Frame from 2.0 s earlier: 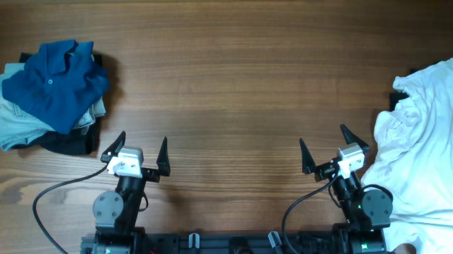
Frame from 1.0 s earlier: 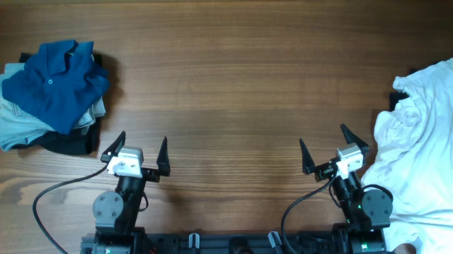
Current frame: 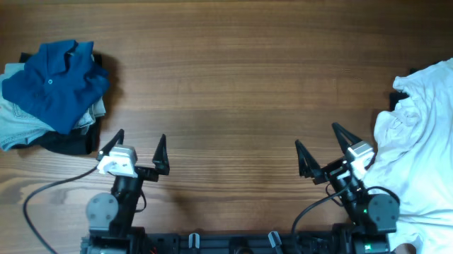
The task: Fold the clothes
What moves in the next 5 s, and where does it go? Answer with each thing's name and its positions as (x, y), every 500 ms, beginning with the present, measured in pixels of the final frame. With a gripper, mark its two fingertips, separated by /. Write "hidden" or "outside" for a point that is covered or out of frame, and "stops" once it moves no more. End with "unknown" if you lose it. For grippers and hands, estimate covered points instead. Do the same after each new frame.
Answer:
white t-shirt: (419, 159) (419, 159) (419, 159) (420, 158) (420, 157) (421, 155) (362, 154) (303, 152) (280, 152) (280, 152) (267, 143)
robot's left gripper: (122, 133)/(160, 137) (115, 94)/(154, 93) (132, 81)/(168, 80) (133, 80)/(169, 79) (133, 80)/(169, 79) (134, 81)/(169, 80) (118, 78)/(157, 75) (141, 74)/(178, 75) (219, 66)/(245, 76) (233, 81)/(253, 92) (242, 86)/(242, 86)
robot's right gripper: (298, 142)/(332, 125) (293, 98)/(324, 94) (342, 78)/(367, 97) (412, 100)/(422, 126) (409, 110)/(409, 110) outside (241, 83)/(248, 78) (291, 57)/(320, 58) (305, 71)/(333, 80) (301, 83)/(328, 93) (301, 84)/(328, 94)

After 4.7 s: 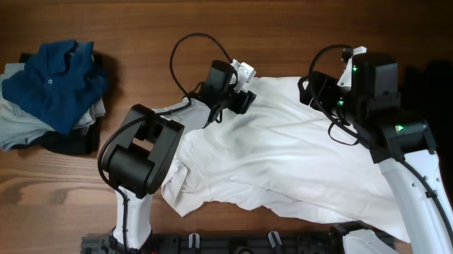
white t-shirt: (280, 152) (258, 137) (236, 122) (225, 112) (230, 110) (235, 107) (235, 107) (235, 107) (235, 105) (238, 96) (238, 94)
robot's left gripper: (240, 85)/(255, 96) (213, 68)/(213, 68) (123, 48)/(124, 48) (119, 44)/(139, 37) (129, 50)/(149, 44) (128, 51)/(152, 44) (136, 76)/(162, 68) (137, 80)/(164, 73) (138, 82)/(165, 74) (137, 82)/(166, 74) (130, 115)/(159, 105)
robot's right gripper: (301, 83)/(328, 93) (301, 84)/(329, 94) (308, 85)/(339, 97) (342, 106)/(363, 123) (340, 95)/(340, 95) (397, 10)/(403, 20) (345, 67)/(360, 81) (337, 56)/(351, 65) (322, 52)/(322, 52) (368, 10)/(370, 14) (365, 27)/(381, 49)

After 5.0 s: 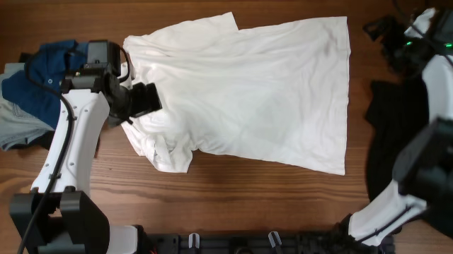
white t-shirt: (238, 94) (238, 94) (237, 94) (237, 94) (237, 93) (241, 94) (245, 97) (245, 99) (245, 102) (243, 105) (241, 107)
robot's left gripper: (130, 118)/(159, 107) (146, 136)/(158, 131) (140, 145)/(140, 145) (119, 148)/(119, 148) (118, 147)/(119, 147) (121, 149)/(122, 149) (127, 145)/(127, 145) (124, 167)/(128, 164) (105, 132)/(119, 120) (137, 130)/(149, 121) (135, 147)/(135, 147)
robot's right gripper: (367, 27)/(383, 49) (339, 63)/(359, 83) (329, 86)/(349, 104) (330, 147)/(341, 157) (325, 160)/(326, 161) (368, 149)/(368, 149) (378, 149)/(379, 149) (380, 144)/(382, 146) (376, 135)/(389, 155) stops

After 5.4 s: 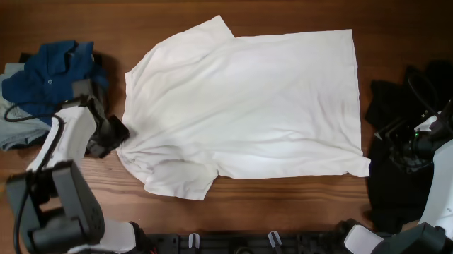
robot's left gripper: (111, 149)/(124, 140) (141, 80)/(141, 80) (144, 72)/(144, 72) (128, 45)/(130, 44) (120, 65)/(129, 59) (138, 147)/(147, 140) (147, 174)/(162, 167) (154, 184)/(162, 180) (161, 178)/(161, 178) (173, 185)/(191, 178) (175, 192)/(190, 184)
robot's right gripper: (376, 134)/(390, 154) (378, 125)/(391, 145) (379, 119)/(392, 138) (354, 106)/(372, 120) (349, 132)/(366, 148) (348, 129)/(365, 146) stops

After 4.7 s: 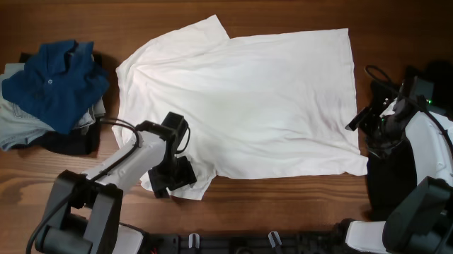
white t-shirt: (236, 107) (236, 107) (236, 108) (236, 109) (236, 109) (236, 105) (235, 98) (234, 89) stops
robot's left gripper: (171, 193)/(191, 185) (186, 185)/(186, 184) (178, 181)/(178, 181) (174, 180)/(174, 180) (171, 181)/(171, 180) (159, 175)/(159, 175) (159, 156)/(159, 156) (162, 125)/(162, 125) (158, 104)/(158, 104) (148, 105)/(169, 102) (140, 111)/(157, 108)
robot's right gripper: (347, 128)/(365, 146) (347, 128)/(365, 146) (355, 139)/(371, 159) (345, 164)/(361, 187) (354, 173)/(354, 173) (361, 168)/(361, 168) (369, 150)/(369, 151) (362, 123)/(362, 124) (347, 98)/(347, 99) (345, 91)/(353, 108) (342, 103)/(352, 120)

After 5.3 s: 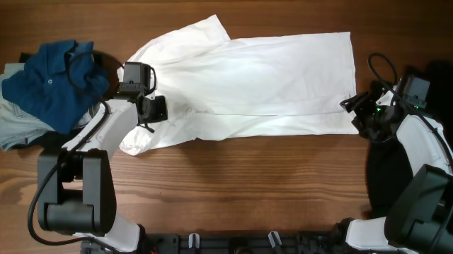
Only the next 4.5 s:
robot's left gripper: (154, 111)/(158, 110) (145, 86)/(145, 86) (138, 90)/(160, 87) (165, 111)/(178, 110) (172, 108)/(175, 108) (178, 82)/(178, 82) (156, 102)/(175, 97) (134, 125)/(150, 118) (137, 133)/(144, 130) (136, 135)/(143, 131)
robot's right gripper: (342, 104)/(352, 120) (342, 105)/(352, 121) (342, 106)/(353, 122) (342, 107)/(352, 123) (342, 107)/(352, 124) (342, 107)/(352, 124) (341, 113)/(354, 131) (346, 101)/(355, 111) (336, 103)/(338, 107) (343, 90)/(343, 90)

